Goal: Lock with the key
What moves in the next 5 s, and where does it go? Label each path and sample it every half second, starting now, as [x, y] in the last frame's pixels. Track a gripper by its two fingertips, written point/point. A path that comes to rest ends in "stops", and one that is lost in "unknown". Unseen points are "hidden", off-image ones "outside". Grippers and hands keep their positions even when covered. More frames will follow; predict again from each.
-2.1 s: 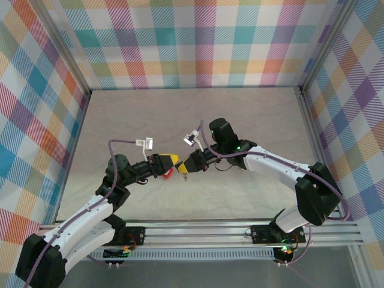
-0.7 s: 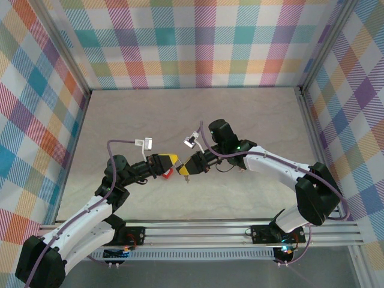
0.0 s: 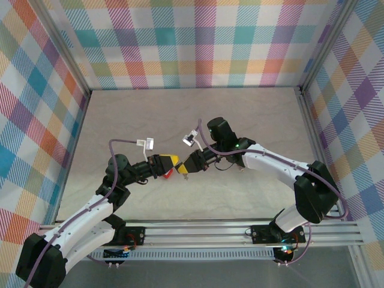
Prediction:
black padlock: [179, 165] [178, 165] [178, 165] [178, 165] [178, 164] [177, 160] [178, 158] [180, 156] [181, 154] [181, 157] [184, 170]
silver keys on ring: [185, 175] [185, 176] [185, 175] [185, 177] [185, 175] [185, 173] [186, 167] [187, 166] [189, 164] [189, 165] [189, 178]
robot's left gripper: [177, 157]/[178, 157] [177, 157]/[178, 157] [177, 157]/[177, 157] [177, 157]/[177, 157] [177, 156]/[177, 156] [177, 154]/[177, 154] [178, 152]/[178, 152] [179, 149]/[180, 149] [182, 150]/[182, 150] [181, 149]/[181, 149] [186, 167]/[186, 167]
robot's right gripper: [180, 171]/[180, 170] [180, 171]/[180, 171] [180, 171]/[180, 171] [180, 172]/[180, 171] [179, 170]/[179, 170] [179, 166]/[179, 166] [180, 162]/[180, 162] [181, 158]/[181, 158] [182, 156]/[182, 156] [182, 156]/[182, 156] [186, 145]/[186, 143]

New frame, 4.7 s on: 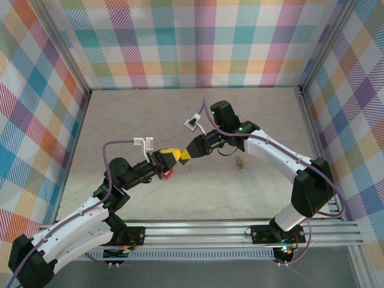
black padlock: [182, 160] [185, 176] [186, 167] [189, 159] [188, 155] [188, 155] stops
silver keys on ring: [189, 166] [189, 185] [191, 174] [197, 168] [196, 162] stops
robot's left gripper: [181, 152]/[181, 153] [183, 169]/[183, 169] [184, 160]/[184, 160] [186, 152]/[186, 152] [184, 149]/[184, 149] [184, 148]/[184, 148] [183, 147]/[184, 147] stops
robot's right gripper: [182, 156]/[182, 155] [193, 143]/[194, 140] [198, 156]/[201, 154] [198, 161]/[199, 158] [195, 160]/[196, 158] [195, 158]/[195, 157] [193, 159]/[194, 158] [194, 159]/[194, 158] [193, 157]/[193, 156] stops

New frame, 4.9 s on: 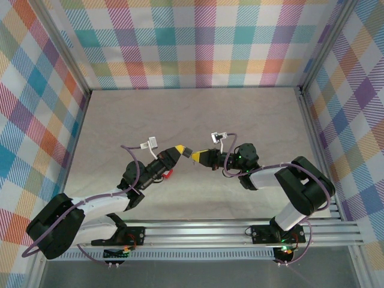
black padlock: [187, 152] [189, 154] [190, 155] [193, 157] [194, 160] stops
silver keys on ring: [194, 160] [203, 157] [212, 154] [220, 152] [222, 154] [223, 154] [223, 154] [223, 154] [221, 155] hidden hidden
robot's left gripper: [182, 146]/[182, 146] [175, 143]/[175, 143] [177, 146]/[177, 146] [191, 151]/[191, 151] [193, 153]/[193, 153] [195, 155]/[195, 155] [195, 152]/[195, 152] [191, 155]/[194, 155] [188, 152]/[196, 151] [176, 127]/[195, 126] [140, 134]/[163, 131]
robot's right gripper: [193, 155]/[193, 155] [196, 159]/[196, 159] [207, 154]/[207, 154] [222, 151]/[222, 151] [224, 154]/[224, 154] [224, 154]/[224, 154] [224, 154]/[224, 154] [224, 155]/[224, 155] [224, 155]/[224, 155] [220, 155]/[220, 155] [210, 155]/[210, 155]

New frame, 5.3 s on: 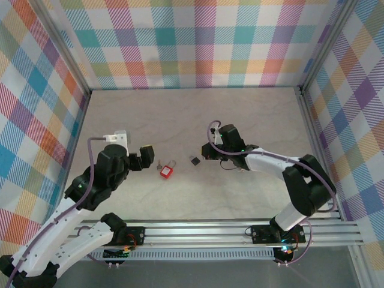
robot's right gripper: [202, 151]/[202, 151] [201, 153]/[201, 153] [201, 155]/[201, 155] [199, 157]/[201, 157] [197, 158]/[205, 158] [206, 146]/[225, 145] [227, 156]/[249, 157] [233, 166]/[250, 166] [234, 167]/[247, 166] stops

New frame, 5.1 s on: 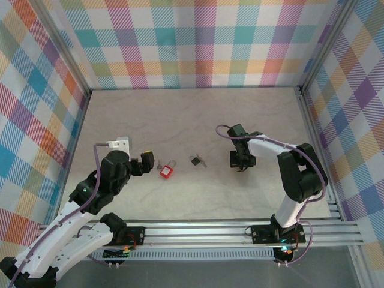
brass padlock with keys: [239, 163] [239, 164] [238, 165] [236, 165] [229, 168] [222, 170] [220, 170] [220, 170] hidden hidden hidden
robot's left gripper: [125, 153]/[148, 152] [125, 153]/[148, 152] [125, 153]/[148, 152] [125, 153]/[148, 152] [125, 153]/[149, 152] [125, 153]/[149, 153] [126, 154]/[150, 153] [127, 154]/[151, 153] [133, 151]/[156, 150] [151, 153]/[171, 147] [174, 155]/[191, 148]
robot's right gripper: [235, 165]/[244, 164] [236, 164]/[242, 164] [236, 164]/[241, 164] [233, 165]/[237, 165] [225, 168]/[229, 168] [218, 170]/[222, 170] [216, 169]/[220, 169] [215, 171]/[219, 171] [210, 170]/[214, 169] [208, 170]/[211, 169] [205, 170]/[209, 169]

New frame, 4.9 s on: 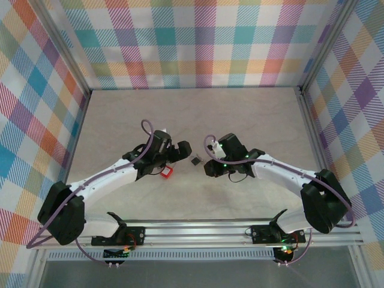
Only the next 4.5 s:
robot's left gripper: [170, 155]/[188, 149] [186, 158]/[201, 151] [193, 159]/[205, 153] [200, 158]/[205, 155] [204, 159]/[206, 158] [206, 158]/[206, 158] [203, 159]/[203, 159] [202, 157]/[202, 157] [204, 153]/[204, 153] [204, 153]/[205, 153]

